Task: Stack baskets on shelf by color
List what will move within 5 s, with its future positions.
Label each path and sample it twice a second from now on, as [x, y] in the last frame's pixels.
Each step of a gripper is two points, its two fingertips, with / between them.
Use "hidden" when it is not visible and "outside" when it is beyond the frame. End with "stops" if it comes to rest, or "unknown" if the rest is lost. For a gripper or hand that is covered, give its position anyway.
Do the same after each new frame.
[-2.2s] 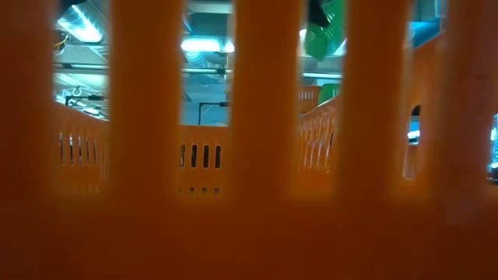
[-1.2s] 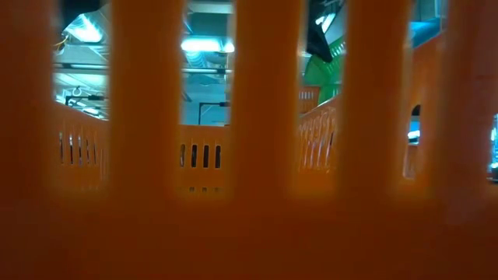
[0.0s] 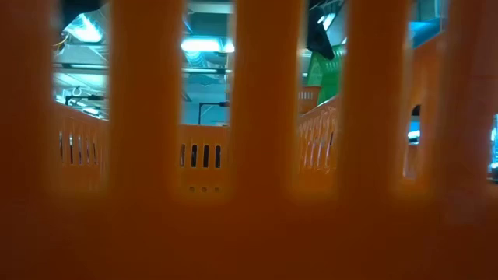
green plastic basket: [342, 75] [343, 86] [344, 98] [344, 98] [344, 98] [344, 98] [344, 98] [344, 98] [344, 98] hidden hidden
orange plastic basket: [377, 159] [377, 159] [377, 159] [377, 159] [377, 159] [377, 159] [377, 159] [377, 159] [377, 159] [377, 159] [353, 109]
left gripper: [333, 59]/[328, 58] [335, 63]/[341, 52] [337, 66]/[354, 47] outside outside outside outside outside outside outside outside
right gripper: outside outside outside outside outside outside outside [330, 72]/[366, 74] [314, 104]/[354, 109] [325, 141]/[344, 141] outside

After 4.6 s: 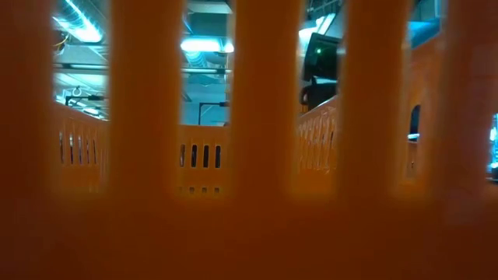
orange plastic basket: [377, 159] [347, 97] [317, 34] [303, 25] [301, 52] [298, 78] [298, 92] [299, 98] stops
right gripper: [327, 148]/[342, 148] outside outside outside outside [305, 75]/[310, 72] [305, 64]/[303, 61] [305, 47]/[292, 43] outside [306, 59]/[315, 63] [290, 97]/[305, 90]

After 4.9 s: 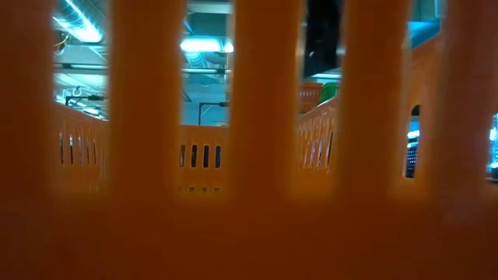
black plastic basket: [214, 163] [214, 163] [214, 163] [214, 163] [214, 163] [214, 163] [210, 152] [200, 92] hidden hidden hidden
right gripper: [292, 89]/[305, 81] [284, 128]/[307, 128] [272, 144]/[300, 144] [267, 142]/[291, 146] [262, 140]/[282, 147] [261, 147]/[270, 150] [261, 136]/[267, 140] [242, 92]/[247, 95] outside outside outside

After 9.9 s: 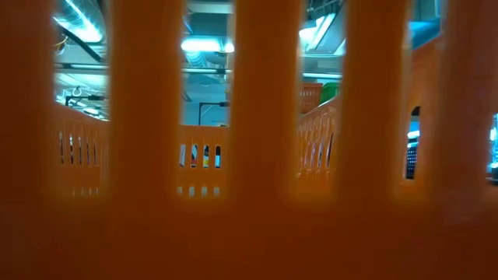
green plastic basket: hidden hidden hidden hidden [204, 16] [288, 17] [305, 21] [299, 27] [296, 30] [294, 37] [300, 31]
right gripper: outside outside outside outside outside outside outside [322, 17]/[310, 4] [314, 19]/[307, 4] [313, 9]/[305, 3] [311, 13]/[308, 6]

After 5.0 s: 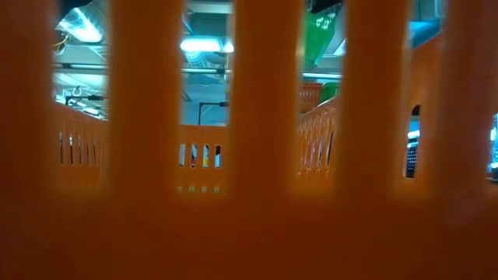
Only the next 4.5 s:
green plastic basket: [300, 31] [304, 30] [307, 30] [309, 28] [317, 34] [325, 40] [332, 50] [341, 74] [343, 84] [344, 90]
right gripper: [311, 13]/[308, 6] [314, 16]/[314, 10] [317, 20]/[319, 15] [319, 20]/[322, 16] [322, 23]/[326, 19] [334, 31]/[338, 28] [354, 44]/[358, 42] [364, 65]/[370, 64] [363, 73]/[375, 72] [362, 78]/[377, 76]

